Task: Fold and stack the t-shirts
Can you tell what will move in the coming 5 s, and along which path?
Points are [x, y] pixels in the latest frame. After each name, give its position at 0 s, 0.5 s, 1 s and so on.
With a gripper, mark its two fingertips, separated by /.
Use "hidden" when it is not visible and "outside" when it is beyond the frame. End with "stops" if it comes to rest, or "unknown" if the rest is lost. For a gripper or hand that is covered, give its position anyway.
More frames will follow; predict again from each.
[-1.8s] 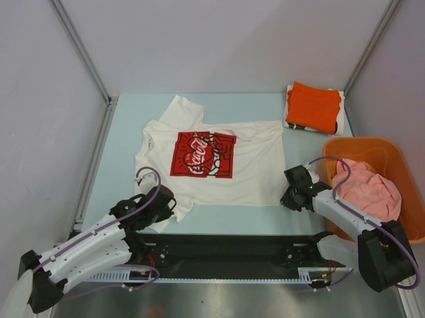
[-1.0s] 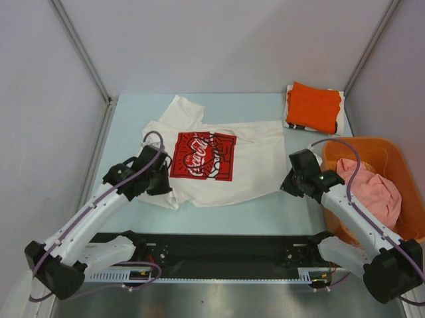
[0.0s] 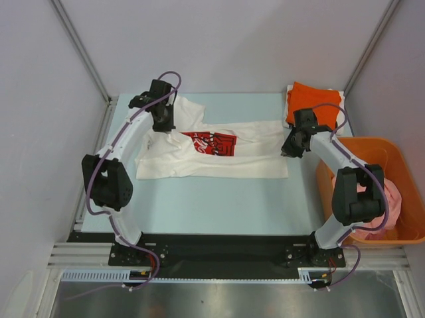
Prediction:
white t-shirt with red print: [205, 146] [205, 146] [205, 146] [205, 146] [205, 146] [206, 146] [207, 145] [209, 152] [211, 163] stops
robot's left gripper: [168, 131]/[168, 131] [159, 124]/[177, 125] [129, 173]/[144, 160] [141, 190]/[152, 175] [136, 185]/[143, 172] [136, 174]/[137, 173] [126, 143]/[126, 143] [125, 183]/[126, 181] [121, 190]/[127, 178] [126, 132]/[139, 123] [155, 109]/[166, 104]
robot's right gripper: [284, 154]/[284, 154] [274, 145]/[290, 154] [274, 162]/[290, 173] [269, 170]/[284, 181] [270, 171]/[283, 181] [276, 169]/[283, 174] [285, 153]/[285, 153] [293, 186]/[293, 186] [286, 189]/[300, 202] [282, 180]/[298, 195] [271, 166]/[288, 176]

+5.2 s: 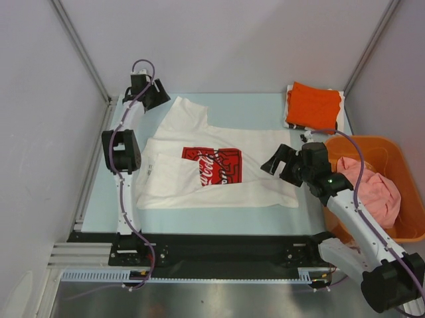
white t-shirt with red print: [212, 164] [212, 164] [212, 164] [212, 164] [212, 164] [212, 164] [212, 164] [212, 165] [212, 167] [213, 172] [214, 177]
robot's left gripper: [158, 104]/[170, 98] [172, 105]/[181, 98] [181, 103]/[181, 103] [180, 104]/[180, 104] [180, 104]/[180, 104] [180, 104]/[180, 104] [180, 104]/[180, 104] [180, 104]/[180, 104] [173, 101]/[173, 101] [163, 118]/[163, 118] [151, 142]/[151, 142]
robot's right gripper: [263, 167]/[280, 175] [260, 167]/[278, 174] [262, 168]/[281, 174] [268, 155]/[287, 163] [280, 133]/[292, 139] [282, 131]/[291, 135] [285, 130]/[289, 131] [286, 131]/[286, 131] [278, 128]/[278, 128] [291, 145]/[291, 145] [295, 155]/[295, 155]

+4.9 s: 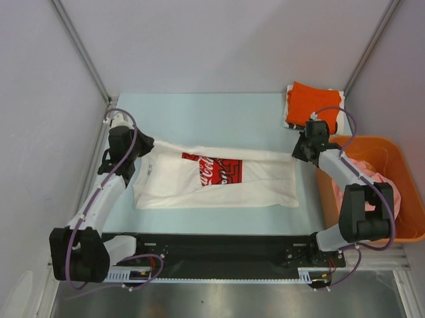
white t-shirt with red print: [214, 177] [214, 179] [214, 179] [214, 176] [213, 168] [200, 151] [199, 150] [200, 152] [198, 160] stops
robot's left gripper: [152, 139]/[152, 139] [141, 162]/[146, 159] [132, 182]/[149, 167] [139, 182]/[153, 170] [148, 153]/[148, 153] [157, 111]/[167, 102] [146, 109]/[159, 96] [143, 144]/[155, 130] [168, 194]/[184, 187] [186, 221]/[201, 217] [208, 224]/[218, 221]
robot's right gripper: [296, 154]/[296, 154] [294, 160]/[298, 162] [287, 154]/[303, 161] [276, 157]/[293, 164] [274, 159]/[291, 166] [261, 173]/[278, 178] [259, 175]/[273, 179] [263, 181]/[263, 181] [238, 217]/[250, 218] [250, 211]/[262, 213] [248, 212]/[259, 214]

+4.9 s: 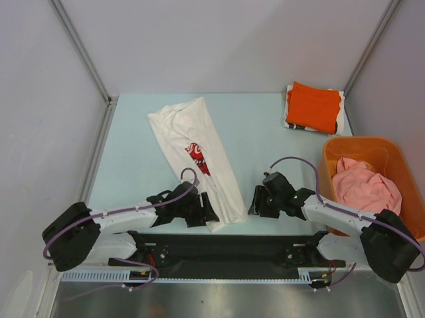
white t-shirt with red print: [199, 161] [198, 161] [197, 164] [198, 169] [197, 167] [194, 152] stops
robot's left gripper: [206, 223]/[218, 219] [208, 226]/[209, 225] [200, 229]/[201, 229] [193, 236]/[193, 235] [189, 233]/[189, 233] [187, 193]/[187, 193] [175, 175]/[175, 175] [173, 172]/[173, 171] [171, 169]/[173, 168] [149, 160]/[160, 151] [141, 178]/[154, 171]
robot's right gripper: [249, 213]/[260, 214] [244, 214]/[254, 216] [239, 216]/[245, 217] [243, 223]/[243, 223] [241, 215]/[241, 216] [231, 167]/[231, 167] [221, 149]/[222, 149] [218, 145]/[218, 145] [215, 144]/[218, 145] [221, 138]/[233, 140] [195, 172]/[207, 168]

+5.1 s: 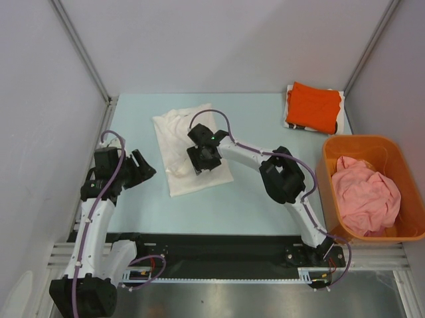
robot's left gripper: [141, 178]/[154, 171] [141, 178]/[154, 171] [141, 178]/[154, 171] [140, 178]/[154, 171] [144, 178]/[157, 171] [167, 172]/[179, 167] [163, 156]/[175, 151] [147, 155]/[164, 147] [156, 190]/[170, 183] [165, 203]/[175, 198] [166, 198]/[174, 193]
robot's right gripper: [198, 173]/[210, 169] [196, 170]/[208, 165] [191, 160]/[204, 155] [194, 119]/[209, 120] [223, 162]/[240, 163] [230, 178]/[245, 179] [228, 179]/[242, 181] [228, 180]/[238, 182] [227, 178]/[229, 179] stops

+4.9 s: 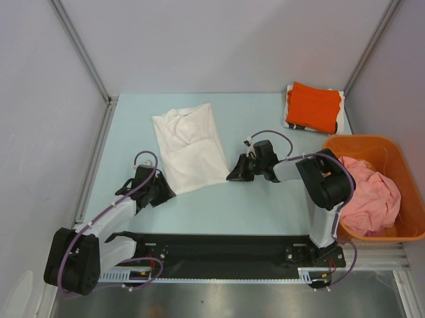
white t-shirt with red print: [191, 149] [191, 149] [193, 154] [199, 168] [202, 169] [202, 166] [202, 165] [201, 164] [202, 164] [202, 164] [201, 169]
robot's left gripper: [166, 199]/[174, 194] [170, 194]/[172, 193] [171, 193]/[171, 193] [170, 199]/[170, 199] [167, 196]/[167, 196] [164, 163]/[164, 163] [163, 150]/[163, 150] [160, 148]/[163, 146] [146, 152]/[157, 144] [144, 179]/[157, 172] [143, 181]/[157, 174]
robot's right gripper: [228, 179]/[228, 179] [227, 179]/[227, 179] [230, 186]/[230, 186] [233, 203]/[233, 203] [240, 183]/[241, 183] [236, 150]/[236, 150] [229, 138]/[229, 138] [225, 137]/[229, 138] [235, 149]/[249, 154] [231, 174]/[234, 175] [217, 189]/[234, 191]

